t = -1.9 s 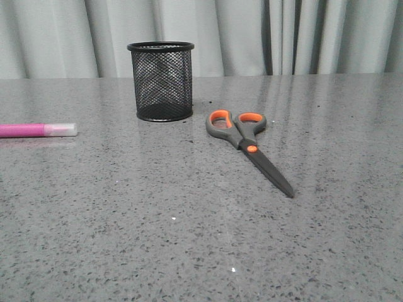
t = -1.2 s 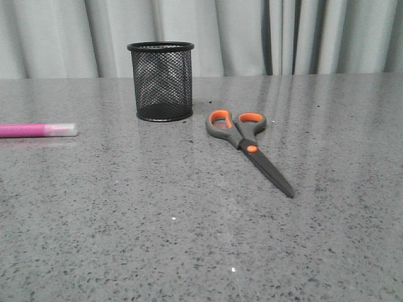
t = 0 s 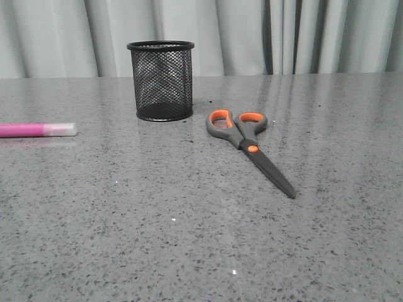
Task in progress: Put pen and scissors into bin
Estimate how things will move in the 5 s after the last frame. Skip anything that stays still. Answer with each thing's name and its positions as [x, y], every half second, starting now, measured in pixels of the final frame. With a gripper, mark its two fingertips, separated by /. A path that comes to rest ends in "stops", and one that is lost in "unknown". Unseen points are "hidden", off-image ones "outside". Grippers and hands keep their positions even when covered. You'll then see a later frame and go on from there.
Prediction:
pink pen with clear cap: [30, 130] [30, 130] [30, 130] [30, 130] [30, 130] [31, 130] [38, 96] hidden [177, 8] [179, 29] [168, 63]
robot's left gripper: outside outside outside outside/[4, 93] [45, 127]/[44, 143] [48, 153]/[41, 170] [49, 156]/[47, 160] outside [210, 23]/[214, 23] [206, 43]/[213, 43] outside

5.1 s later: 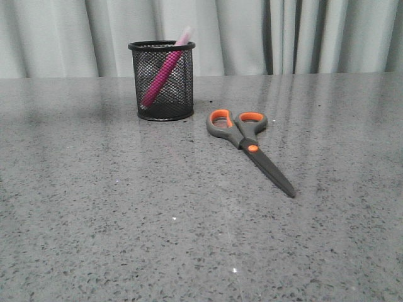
grey and orange scissors: [247, 143] [247, 143] [247, 143] [247, 143] [247, 143] [249, 143] [244, 117] hidden hidden [167, 1] [158, 6]
robot's right gripper: outside outside outside [236, 106]/[271, 96] [220, 138]/[255, 128] [213, 145]/[247, 136] [222, 115]/[237, 111] outside outside outside outside

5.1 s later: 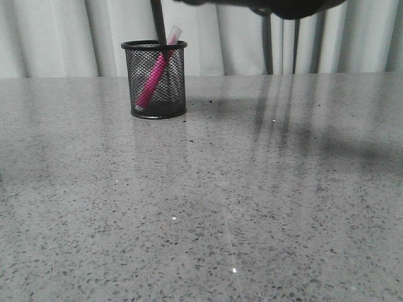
grey and orange scissors: [157, 8] [159, 36] [158, 43] [157, 49] [145, 53] stops
robot's right gripper: outside [147, 17]/[160, 18] [147, 20]/[161, 20] [142, 17]/[164, 17] outside outside outside outside stops

